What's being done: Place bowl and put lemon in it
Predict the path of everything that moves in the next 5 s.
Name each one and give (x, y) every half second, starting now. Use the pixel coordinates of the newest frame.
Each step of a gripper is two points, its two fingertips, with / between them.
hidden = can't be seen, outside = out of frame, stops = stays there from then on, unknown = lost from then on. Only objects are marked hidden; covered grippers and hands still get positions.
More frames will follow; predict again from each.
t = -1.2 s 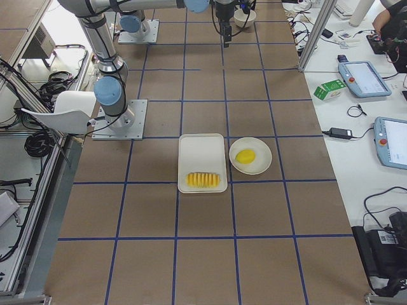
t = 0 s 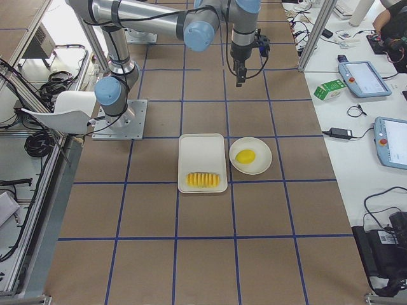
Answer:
yellow lemon: (245, 156) (245, 156) (245, 156) (245, 156) (245, 156) (245, 156) (243, 145) (238, 122) (234, 95) (230, 68) (228, 53)
small white bowl: hidden hidden (245, 18) (245, 18) (244, 19) (246, 19) (244, 32) (238, 48) (233, 55) (228, 62) (228, 62)
left gripper (near arm): (239, 87)/(239, 80) (248, 115)/(247, 107) (257, 143)/(255, 135) (258, 155)/(256, 146) (254, 163)/(252, 153) (252, 164)/(250, 155) (249, 152)/(248, 143) (245, 129)/(245, 120) (241, 102)/(240, 94) (236, 76)/(235, 67) (233, 59)/(233, 52)
right gripper (far arm): outside outside (244, 15)/(244, 11) (244, 17)/(244, 12) (244, 16)/(244, 13) (245, 16)/(245, 14) (243, 29)/(243, 26) (239, 41)/(239, 39) outside outside outside

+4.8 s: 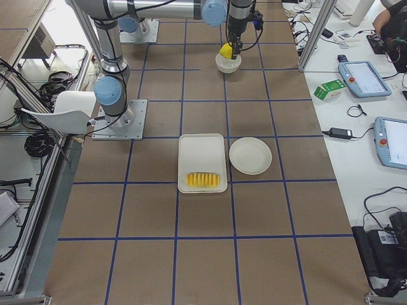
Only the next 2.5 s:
yellow lemon: (228, 51) (228, 55) (227, 58) (227, 61) stops
left gripper (near arm): (234, 58)/(233, 51) (233, 61)/(232, 54) (232, 63)/(231, 57) (230, 63)/(229, 57) (226, 53)/(226, 48) (222, 43)/(222, 38)

